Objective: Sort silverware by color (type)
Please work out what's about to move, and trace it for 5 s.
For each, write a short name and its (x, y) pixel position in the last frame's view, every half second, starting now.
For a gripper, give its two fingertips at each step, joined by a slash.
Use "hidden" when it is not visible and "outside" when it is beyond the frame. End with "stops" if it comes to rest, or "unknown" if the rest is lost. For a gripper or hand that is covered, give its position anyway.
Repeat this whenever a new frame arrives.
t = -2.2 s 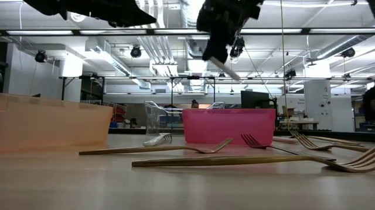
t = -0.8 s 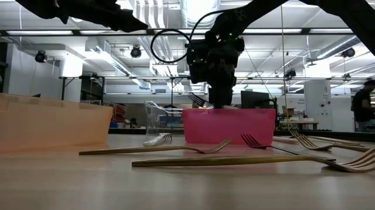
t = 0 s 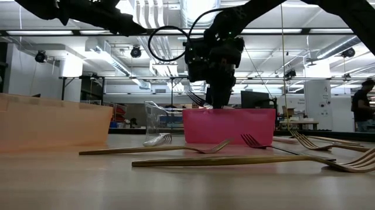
robot's left gripper: (141, 29)/(146, 31) (141, 29)/(146, 31) (141, 32)/(146, 34) (150, 32)/(151, 28) (157, 39)/(159, 33) (167, 27)/(168, 18) (172, 49)/(175, 40) (169, 72)/(172, 67) (172, 87)/(174, 83) (174, 91)/(178, 85) (174, 99)/(177, 95)
robot's right gripper: (217, 109)/(217, 110) (215, 112)/(215, 115) (214, 94)/(213, 97) (210, 75)/(209, 77) (213, 67)/(213, 69) (217, 51)/(217, 52) (230, 33)/(229, 35) (231, 25)/(230, 26) (232, 24)/(231, 25) (231, 24)/(231, 25) (234, 33)/(233, 34)

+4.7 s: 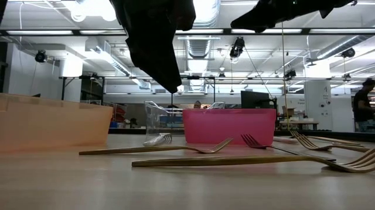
gold fork: (156, 149) (156, 149) (156, 149) (156, 149) (156, 149) (153, 145) (137, 98) (74, 58) (48, 65) (34, 81) (24, 96)
robot's left gripper: (174, 91)/(177, 86) (175, 114)/(178, 112) (171, 142)/(175, 146) (174, 147)/(178, 152) (177, 153)/(178, 155) (175, 149)/(175, 149) (164, 98)/(164, 98) (95, 62)/(95, 62) (56, 74)/(56, 74) (40, 90)/(40, 90) (37, 103)/(37, 103)
robot's right gripper: (231, 24)/(231, 25) (234, 35)/(234, 36) (236, 40)/(235, 42) (236, 40)/(235, 42) (236, 40)/(235, 42) (237, 42)/(236, 44) stops

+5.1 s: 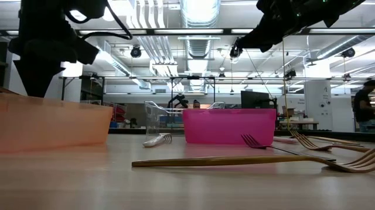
robot's left gripper: (37, 105)/(37, 105) (40, 115)/(40, 115) (42, 116)/(42, 116) (42, 116)/(42, 116) (41, 115)/(43, 116) (67, 94)/(68, 94) (142, 61)/(139, 60) (161, 67)/(158, 68) (161, 50)/(159, 50) (166, 61)/(165, 61) (165, 66)/(163, 65)
robot's right gripper: (237, 44)/(236, 46) (237, 44)/(236, 46) (238, 45)/(237, 47) (239, 48)/(238, 50) (240, 49)/(239, 51) (241, 52)/(241, 55) (248, 59)/(248, 63) (250, 59)/(250, 63) (252, 72)/(255, 76) (254, 91)/(257, 94) (269, 103)/(273, 103)

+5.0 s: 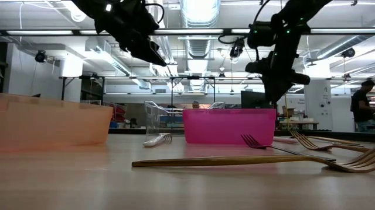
robot's left gripper: (165, 66)/(163, 65) (154, 68)/(152, 66) (148, 57)/(147, 56) (150, 56)/(148, 55) (151, 55)/(150, 54) (153, 53)/(152, 52) stops
robot's right gripper: (269, 103)/(273, 103) (302, 111)/(306, 111) (310, 116)/(315, 115) (300, 119)/(309, 118) (278, 120)/(286, 120) (268, 129)/(274, 128) (270, 134)/(275, 133) (272, 139)/(277, 138) stops

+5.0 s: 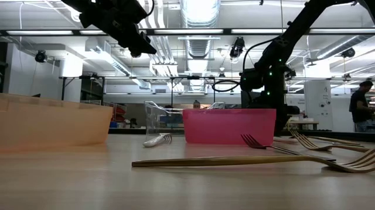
silver fork: (279, 136) (279, 136) (279, 136) (278, 135) (255, 105) (231, 83) (213, 80) (198, 83) (186, 93) (183, 109) (183, 119)
robot's left gripper: (154, 53)/(153, 52) (155, 53)/(153, 52) (155, 53)/(153, 52) (155, 53)/(153, 52) (155, 52)/(154, 51) (153, 46)/(152, 46) (149, 30)/(148, 29) stops
robot's right gripper: (272, 142)/(276, 141) (271, 141)/(276, 141) (270, 141)/(276, 141) (271, 138)/(272, 138) (253, 105)/(254, 105) (229, 81)/(229, 81) (212, 77)/(212, 77) (196, 82)/(196, 82) (185, 92)/(185, 92) (183, 107)/(183, 106) (183, 116)/(183, 116)

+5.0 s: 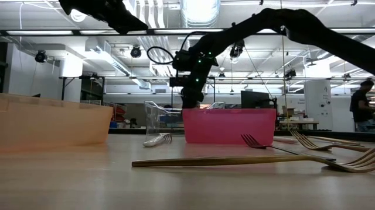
silver fork: (183, 119) (183, 120) (183, 122) (182, 124) (182, 126) (182, 128) stops
robot's left gripper: (147, 29)/(146, 28) (147, 29)/(146, 28) (147, 29)/(146, 28) (147, 29)/(146, 28) (147, 29)/(146, 28) (147, 29)/(146, 28) (144, 34)/(144, 32) (147, 38)/(146, 36) (150, 24)/(149, 22) (151, 16)/(150, 14) (149, 8)/(147, 5)
robot's right gripper: (183, 116)/(183, 116) (181, 117)/(181, 117) (182, 118)/(182, 117) (182, 120)/(182, 120) (181, 119)/(181, 119) (181, 120)/(182, 119) (186, 100)/(186, 100) (204, 81)/(204, 82) (234, 70)/(235, 71) (267, 81)/(268, 83) (290, 82)/(293, 83)

